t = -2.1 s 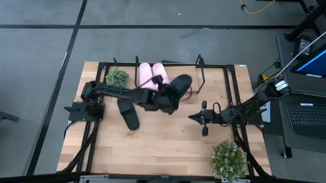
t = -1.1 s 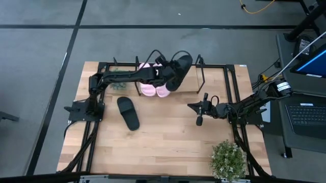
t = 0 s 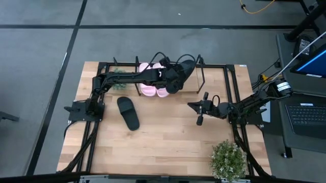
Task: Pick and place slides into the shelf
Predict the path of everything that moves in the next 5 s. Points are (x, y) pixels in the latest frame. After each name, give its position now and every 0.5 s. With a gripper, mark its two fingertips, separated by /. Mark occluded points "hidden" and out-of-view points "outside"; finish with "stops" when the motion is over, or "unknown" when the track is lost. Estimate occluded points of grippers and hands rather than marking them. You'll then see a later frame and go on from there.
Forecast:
robot's left gripper: (176, 67)/(176, 67) (176, 69)/(176, 69) (175, 69)/(175, 69) (175, 69)/(175, 69) (176, 69)/(176, 69) (177, 70)/(177, 70) (177, 72)/(177, 72) (177, 74)/(177, 74) (178, 75)/(178, 75) (178, 75)/(179, 79) (175, 79)/(175, 82)
robot's right gripper: (187, 104)/(188, 104) (186, 94)/(187, 93) (185, 88)/(186, 88) (184, 85)/(186, 82) (183, 80)/(186, 76) (184, 77)/(187, 73) (184, 75)/(187, 71) (186, 74)/(189, 70) (187, 72)/(188, 72) stops

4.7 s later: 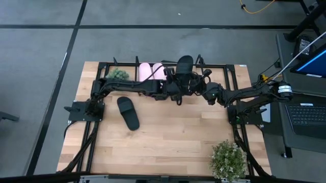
black slide sandal: (183, 76) (184, 77) (184, 79) (184, 78) (184, 76) (182, 71) (180, 73) (178, 75) (177, 76) stops
robot's left gripper: (178, 77)/(178, 81) (172, 81)/(172, 82) (169, 83)/(169, 83) (162, 89)/(162, 89) (151, 91)/(151, 91) (149, 90)/(149, 90) stops
robot's right gripper: (188, 72)/(188, 72) (187, 73)/(187, 73) (187, 75)/(187, 75) (189, 75)/(189, 75) (186, 72)/(186, 71) (185, 65)/(185, 65) (183, 68)/(183, 68) (180, 69)/(180, 69) stops

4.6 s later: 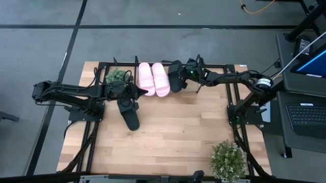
robot's right gripper: (178, 70)/(178, 69) (178, 71)/(179, 69) (177, 71)/(178, 69) (177, 72)/(178, 70) (176, 75)/(178, 70) (175, 72)/(177, 68) (185, 75)/(185, 75) (187, 81)/(187, 81) (185, 83)/(185, 83) (183, 86)/(183, 86) (180, 87)/(180, 87)

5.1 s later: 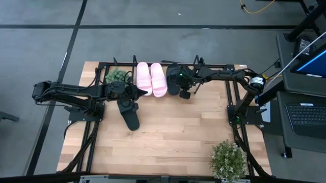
robot's left gripper: (148, 92)/(148, 92) (148, 92)/(148, 92) (147, 93)/(147, 93) (146, 97)/(146, 97) (137, 108)/(137, 108) (128, 116)/(128, 116) (122, 119)/(122, 119) (123, 119)/(123, 119) (123, 116)/(124, 120) (122, 114)/(123, 117) (121, 111)/(123, 114)
robot's right gripper: (180, 87)/(180, 87) (184, 87)/(184, 87) (175, 82)/(175, 82) (167, 93)/(167, 93) (167, 98)/(167, 98) stops

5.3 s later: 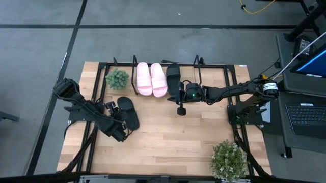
black slide sandal: (128, 113) (128, 113) (131, 115) (136, 114) (143, 111) (150, 110) (153, 110) (157, 104) (159, 102) stops
pink slide sandal: (159, 80) (159, 80) (159, 80) (159, 80) (161, 79) (165, 77) stops
robot's left gripper: (121, 109)/(123, 113) (122, 109)/(123, 110) (125, 109)/(125, 109) (130, 109)/(130, 109) (138, 104)/(138, 104) (145, 102)/(145, 102) (147, 103)/(147, 103) (151, 97)/(151, 97) (154, 96)/(154, 96) (154, 96)/(154, 96) (155, 99)/(155, 99)
robot's right gripper: (167, 100)/(167, 100) (167, 100)/(167, 100) (167, 100)/(167, 100) (165, 102)/(165, 98) (162, 105)/(162, 101) (162, 107)/(162, 103) (162, 107)/(162, 103) (163, 104)/(163, 100) (160, 101)/(161, 96) (162, 98)/(162, 94) (163, 97)/(163, 93)

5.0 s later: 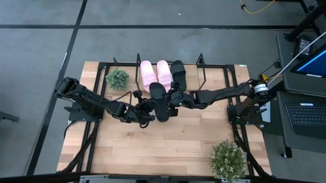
black slide sandal: (159, 102) (160, 103) (161, 103) (164, 96) (171, 85) (183, 72) (188, 73) (193, 74) stops
robot's left gripper: (155, 99)/(155, 99) (156, 101)/(156, 101) (156, 101)/(156, 102) (154, 99)/(155, 103) (147, 99)/(147, 99) (143, 100)/(143, 100) (142, 107)/(142, 107) stops
robot's right gripper: (163, 97)/(163, 93) (163, 96)/(163, 93) (163, 94)/(163, 94) (166, 90)/(166, 90) (172, 79)/(172, 79) (186, 65)/(187, 64) (194, 61)/(194, 61) (196, 66)/(196, 65) (195, 66)/(195, 66) stops

